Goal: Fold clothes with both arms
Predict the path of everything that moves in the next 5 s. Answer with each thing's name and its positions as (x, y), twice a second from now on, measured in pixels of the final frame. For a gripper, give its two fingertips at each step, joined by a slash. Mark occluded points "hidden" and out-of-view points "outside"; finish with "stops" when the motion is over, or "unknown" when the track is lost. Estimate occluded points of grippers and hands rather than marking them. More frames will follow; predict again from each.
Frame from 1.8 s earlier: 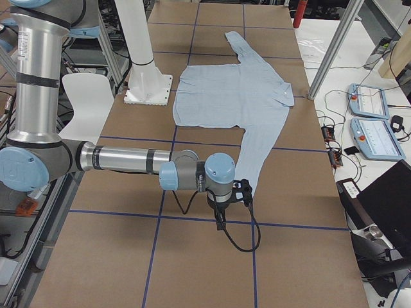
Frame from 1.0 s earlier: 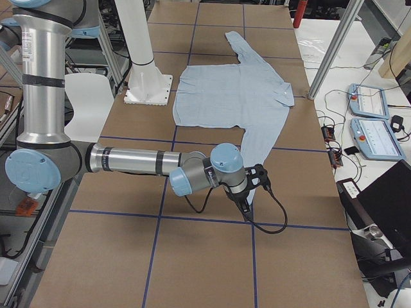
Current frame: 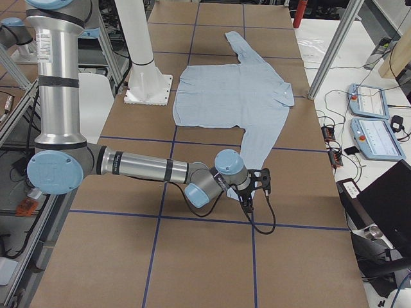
light blue long-sleeved shirt: (239, 101) (239, 101) (239, 101) (239, 101) (239, 101) (239, 100) (239, 100) (238, 97) (236, 95) stops
robot's right gripper: (251, 187)/(251, 208) (246, 187)/(245, 206) (242, 185)/(242, 202) (242, 189)/(242, 200) (241, 192)/(241, 201) (242, 194)/(242, 194) (256, 166)/(256, 166) (277, 123)/(277, 124) (275, 87)/(275, 88) (258, 67)/(258, 67) (245, 62)/(246, 65)

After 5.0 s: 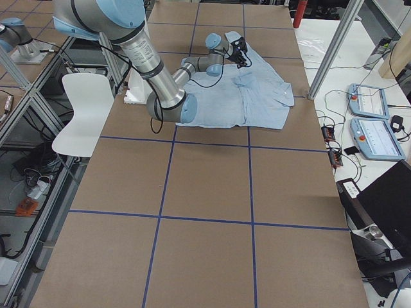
robot's left gripper: outside outside outside outside (241, 12)/(239, 17) (236, 23)/(234, 28) (230, 28)/(228, 32) (228, 31)/(226, 35) (228, 32)/(226, 36) stops
robot's right gripper: (245, 61)/(246, 65) (245, 63)/(247, 73) (266, 74)/(266, 86) (277, 98)/(280, 112) (273, 126)/(277, 143) (269, 130)/(273, 147) (268, 132)/(272, 149) stops

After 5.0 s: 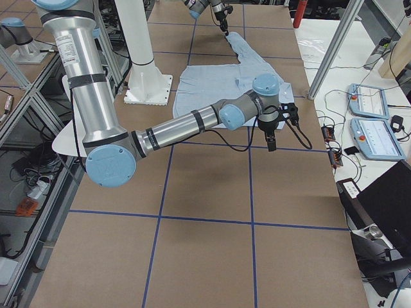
robot's left gripper: (228, 35)/(227, 37) (228, 35)/(228, 36) (233, 35)/(233, 35) (245, 43)/(245, 43) (251, 59)/(251, 59) (255, 73)/(255, 73) (242, 89)/(242, 89) (234, 92)/(232, 94) (229, 77)/(224, 81) (221, 61)/(217, 65) (210, 57)/(206, 61)
robot's right gripper: (267, 133)/(271, 150) (267, 133)/(271, 150) (267, 133)/(271, 150) (266, 134)/(269, 152) (265, 135)/(269, 153) (265, 137)/(268, 154) (264, 137)/(268, 155) (265, 135)/(268, 153) (259, 125)/(261, 142) (231, 113)/(230, 128) (211, 110)/(208, 124)

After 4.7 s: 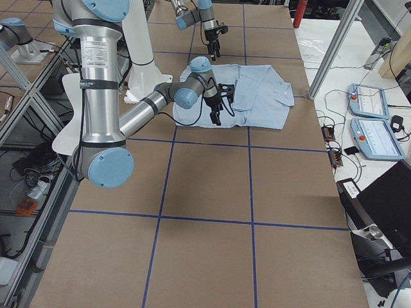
robot's left gripper: (218, 58)/(214, 62) (203, 59)/(200, 63) (194, 63)/(192, 68) (193, 66)/(192, 69) (191, 66)/(190, 70) (189, 67)/(188, 70) (189, 68)/(189, 68) (188, 67)/(188, 67) (189, 65)/(189, 65) stops
robot's right gripper: (222, 111)/(220, 125) (206, 109)/(203, 122) (203, 109)/(200, 122) (203, 109)/(200, 122) (202, 110)/(199, 122) (202, 110)/(199, 123) (201, 110)/(198, 122) (196, 111)/(192, 124) (188, 116)/(185, 125) (185, 119)/(183, 127) (185, 121)/(183, 127)

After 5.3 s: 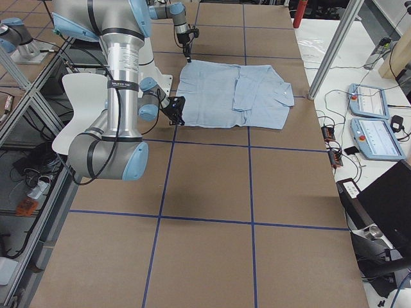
light blue long-sleeved shirt: (232, 96) (228, 93) (225, 91) (222, 89) (227, 91) (233, 94) (236, 95) stops
robot's left gripper: (190, 63)/(190, 63) (189, 63)/(189, 63) (183, 49)/(183, 49) (180, 30)/(180, 30) (204, 35)/(204, 36) (224, 38)/(224, 38) (244, 53)/(244, 53) (249, 61)/(249, 61) (249, 63)/(249, 63) (248, 60)/(247, 64) (237, 55)/(234, 61)
robot's right gripper: (184, 123)/(183, 126) (183, 120)/(183, 120) (174, 97)/(174, 97) (176, 83)/(176, 83) (201, 79)/(201, 79) (228, 81)/(228, 81) (249, 92)/(249, 92) (254, 111)/(254, 111) (249, 117)/(249, 117) (253, 115)/(252, 121) (256, 112)/(255, 124)

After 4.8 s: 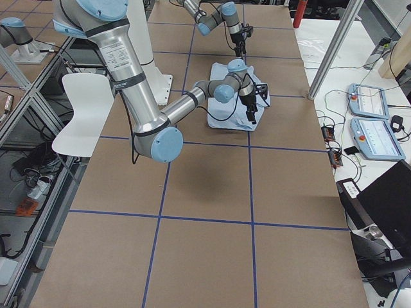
light blue long-sleeved shirt: (236, 96) (236, 96) (236, 96) (236, 96) (236, 96) (239, 92) (247, 81) (252, 73) stops
robot's left gripper: (244, 55)/(241, 61) (223, 58)/(220, 64) (215, 64)/(213, 69) (214, 67)/(213, 70) (217, 66)/(217, 66) (234, 54)/(234, 54) (260, 46)/(260, 46) (278, 47)/(278, 47) (279, 41)/(277, 47) (279, 38)/(275, 47) (278, 37)/(275, 47)
robot's right gripper: (256, 113)/(255, 124) (257, 112)/(255, 124) (257, 112)/(255, 124) (256, 112)/(255, 124) (256, 112)/(255, 124) (256, 111)/(254, 123) (255, 110)/(253, 121) (255, 105)/(253, 117) (260, 88)/(255, 99) (258, 82)/(251, 92) (258, 83)/(251, 92)

